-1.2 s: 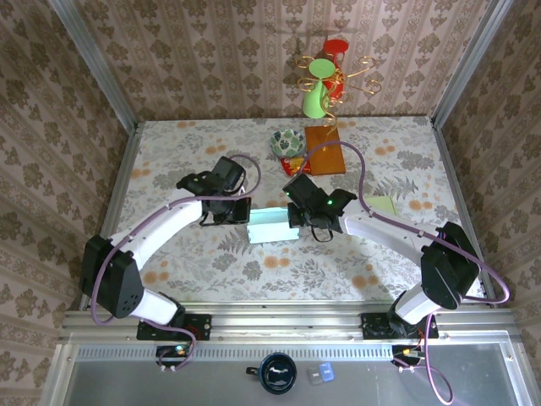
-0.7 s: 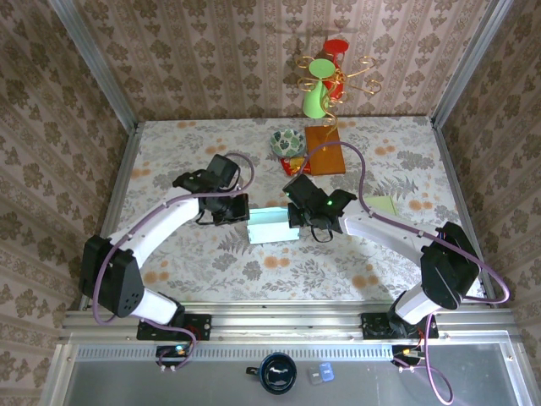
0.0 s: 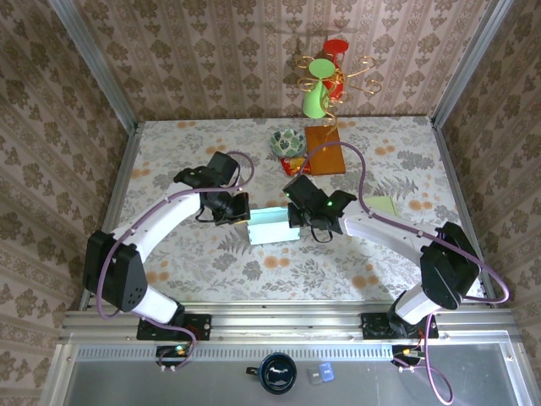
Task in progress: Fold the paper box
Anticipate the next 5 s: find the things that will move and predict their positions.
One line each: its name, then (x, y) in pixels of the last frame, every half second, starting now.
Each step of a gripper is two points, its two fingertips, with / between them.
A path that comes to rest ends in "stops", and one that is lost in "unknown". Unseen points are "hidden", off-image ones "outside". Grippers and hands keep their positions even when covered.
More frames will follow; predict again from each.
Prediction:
robot's left gripper: (247, 219)/(248, 219) (247, 223)/(248, 223) (247, 227)/(248, 227) (249, 228)/(250, 228) (249, 228)/(250, 228) (245, 228)/(253, 226) (240, 228)/(250, 220) (243, 232)/(251, 225) (247, 230)/(252, 226) stops
robot's right gripper: (298, 212)/(299, 212) (298, 216)/(299, 216) (294, 216)/(312, 222) (299, 204)/(306, 225) (296, 214)/(301, 228) (296, 216)/(301, 228) (296, 217)/(301, 229) (296, 219)/(301, 230) (297, 220)/(302, 231) (297, 220)/(303, 232) (299, 213)/(306, 234)

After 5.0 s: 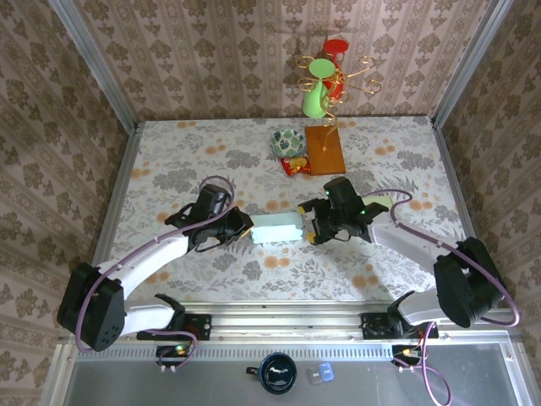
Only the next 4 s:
robot's left gripper: (249, 228)/(252, 226) (250, 228)/(252, 226) (242, 228)/(250, 223) (238, 232)/(246, 225) (235, 228)/(243, 221) (184, 207)/(206, 188) (147, 212)/(178, 202) (152, 203)/(181, 197) (158, 194)/(187, 191)
robot's right gripper: (299, 213)/(306, 234) (290, 211)/(295, 231) (287, 211)/(291, 225) (291, 221)/(299, 238) (300, 212)/(318, 234) (376, 178)/(405, 194) (369, 202)/(400, 205) (366, 190)/(395, 193) (366, 186)/(396, 188)

